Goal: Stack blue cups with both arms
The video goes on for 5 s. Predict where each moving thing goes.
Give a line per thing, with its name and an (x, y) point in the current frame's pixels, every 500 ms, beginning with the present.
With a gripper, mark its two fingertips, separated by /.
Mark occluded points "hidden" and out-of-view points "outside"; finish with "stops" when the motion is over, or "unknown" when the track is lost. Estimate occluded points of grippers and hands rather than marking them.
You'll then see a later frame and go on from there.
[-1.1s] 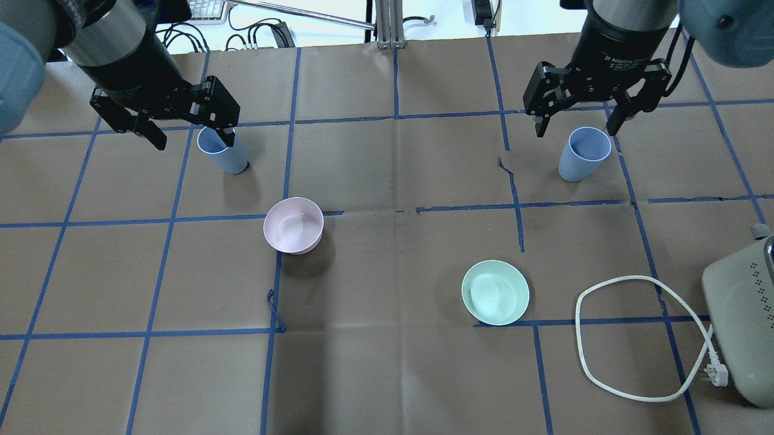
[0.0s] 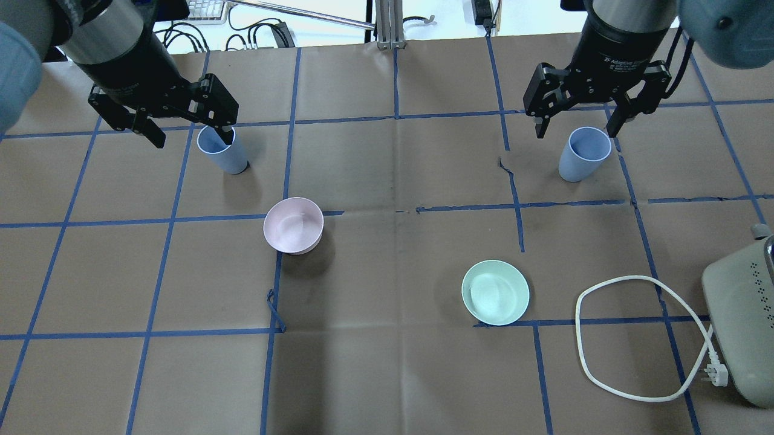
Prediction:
blue cup: (223, 147) (223, 147) (223, 147) (223, 147) (223, 147) (223, 146) (233, 139) (271, 130) (347, 132) (393, 135) (395, 139)
blue cup: (584, 153) (584, 153) (584, 153) (584, 153) (584, 153) (584, 153) (584, 154) (589, 147) (612, 114) (626, 95) (619, 94)
robot's left gripper: (164, 140)/(226, 137) (158, 129)/(218, 123) (189, 112)/(239, 108) (211, 125)/(254, 122) (221, 140)/(260, 136) (235, 143)/(251, 142) (240, 136)/(242, 136) (295, 123)/(297, 123) (383, 122)/(385, 122) (403, 135)/(411, 135) (382, 129)/(420, 127)
robot's right gripper: (541, 133)/(606, 133) (557, 111)/(620, 111) (605, 69)/(663, 67) (617, 75)/(669, 72) (598, 121)/(644, 118) (590, 143)/(634, 140) (597, 152)/(618, 151) (609, 143)/(611, 143) (634, 100)/(636, 100) (657, 86)/(660, 86) (651, 86)/(654, 86)

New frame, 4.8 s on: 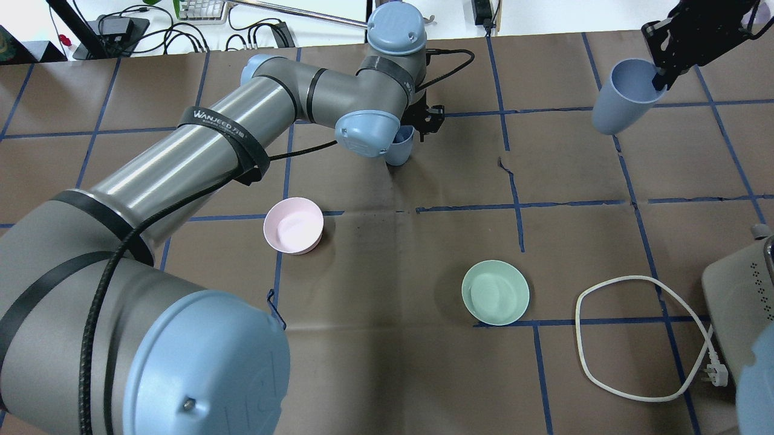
blue cup: (628, 95) (604, 91) (535, 88) (462, 85) (394, 83) (393, 100) (394, 117) (394, 123) stops
robot's left gripper: (392, 134)/(420, 133) (352, 118)/(400, 116) (277, 114)/(333, 114) (222, 128)/(283, 126) (198, 137)/(261, 133) (194, 142)/(257, 137) stops
robot's right gripper: (657, 86)/(659, 86) (621, 82)/(624, 83) (549, 73)/(551, 73) (466, 67)/(468, 67) (415, 82)/(417, 83) (412, 101)/(415, 101) (412, 108)/(414, 108) (404, 95)/(427, 101) (437, 70)/(492, 77) (525, 84)/(591, 86) (537, 128)/(602, 132)

